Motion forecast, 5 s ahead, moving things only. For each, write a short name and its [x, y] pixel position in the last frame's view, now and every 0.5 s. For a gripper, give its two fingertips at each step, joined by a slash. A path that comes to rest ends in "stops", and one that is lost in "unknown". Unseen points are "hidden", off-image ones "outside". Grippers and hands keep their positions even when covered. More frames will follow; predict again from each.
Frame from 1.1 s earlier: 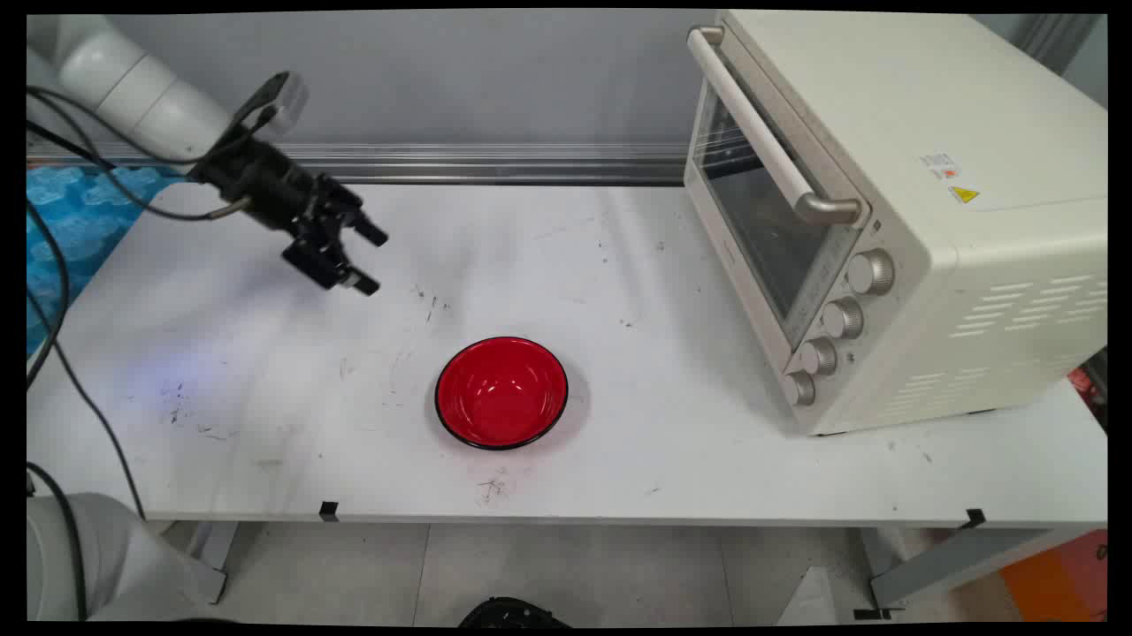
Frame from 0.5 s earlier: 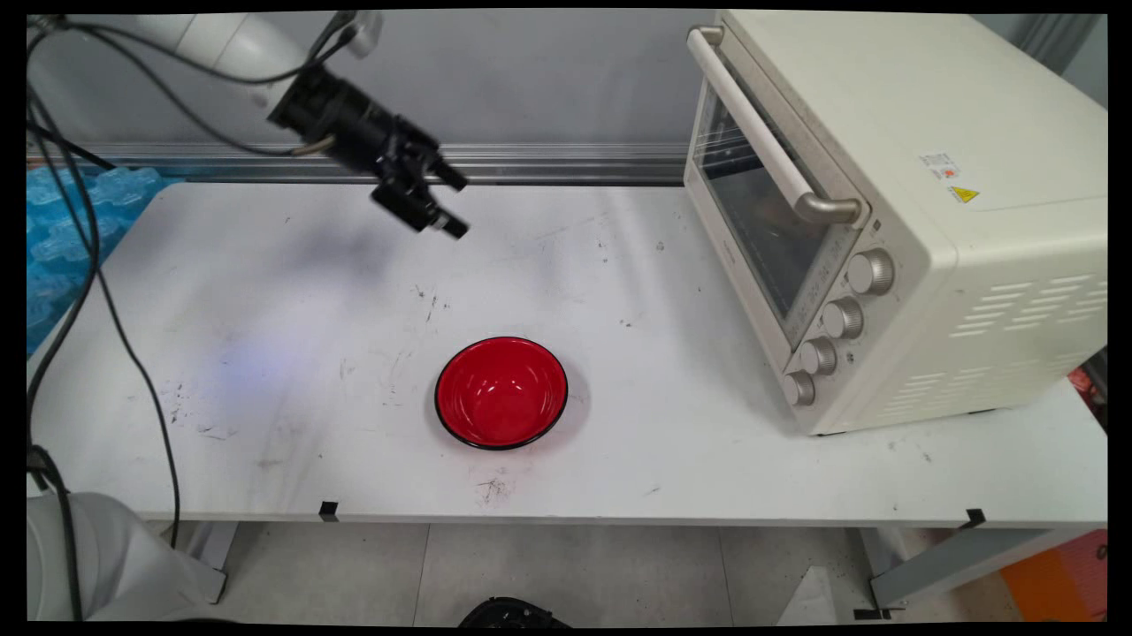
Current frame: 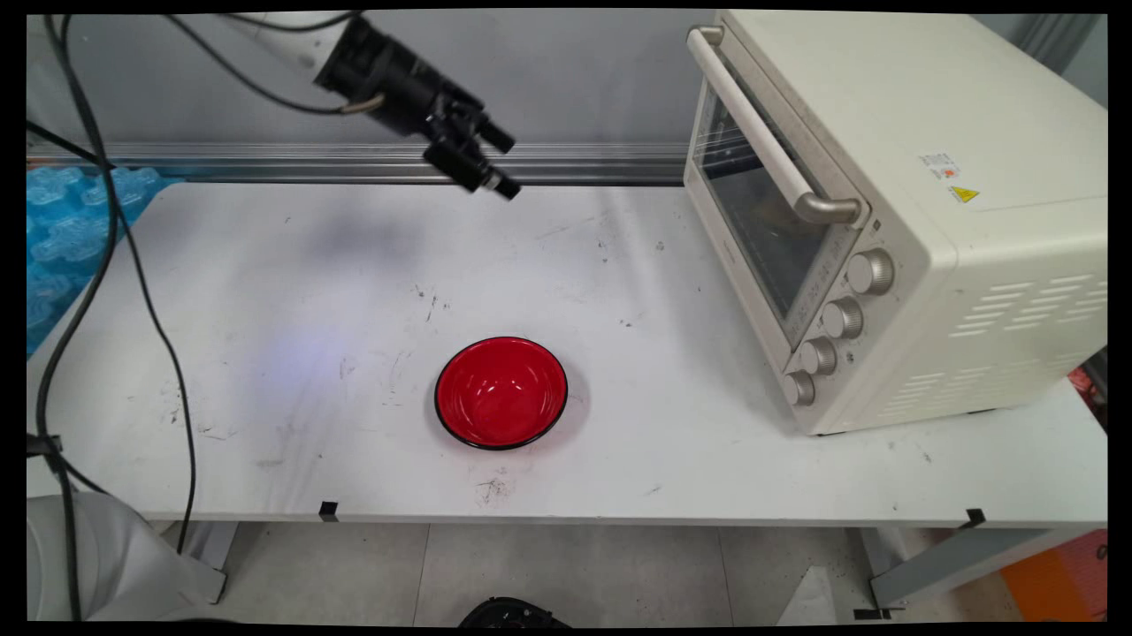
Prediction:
black robot gripper: [515, 193]/[511, 147] [585, 138]/[573, 92] [650, 93]/[630, 47] [695, 64]/[671, 19] [718, 46]/[694, 4] [726, 40]/[704, 2] [735, 49]/[714, 12] [750, 65]/[729, 32] [766, 81]/[744, 52] [771, 96]/[756, 76] [770, 106]/[759, 92]

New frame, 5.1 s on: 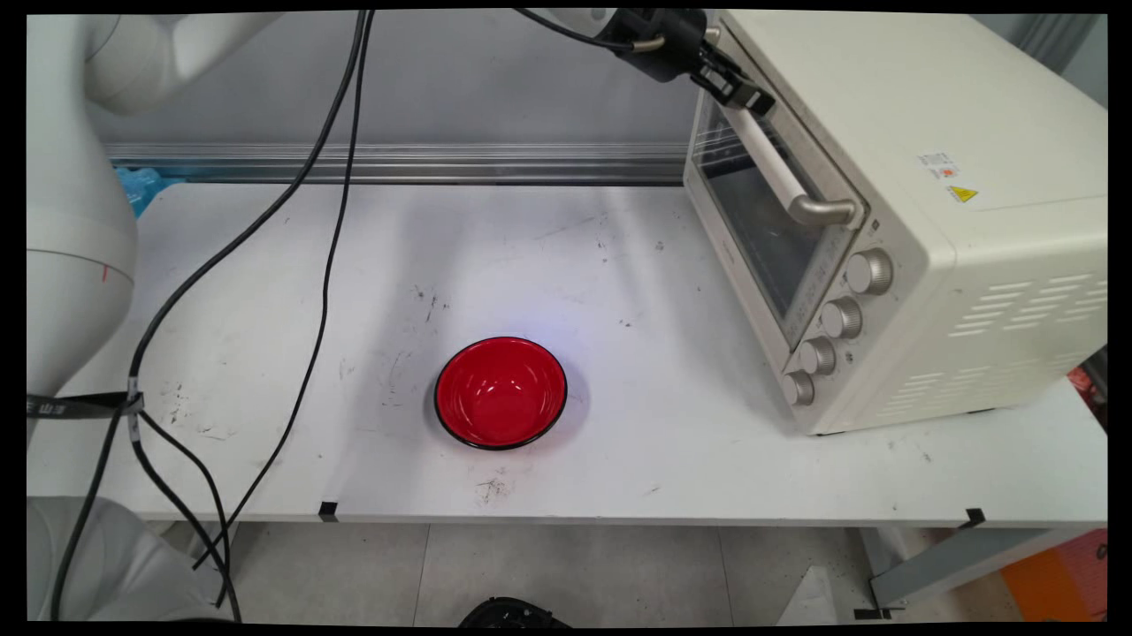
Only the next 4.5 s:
oven door with glass window: [764, 191] [754, 193] [744, 196] [733, 199] [725, 203] [713, 211] [695, 221] [681, 230] [670, 240] [665, 246]
black robot gripper: [769, 108]/[759, 94] [748, 118]/[740, 105] [728, 130]/[721, 117] [714, 146]/[707, 133] [708, 163]/[701, 149] [697, 188]/[690, 174] [675, 214]/[669, 200] [646, 229]/[641, 214] [619, 240]/[614, 226] [607, 247]/[601, 233]

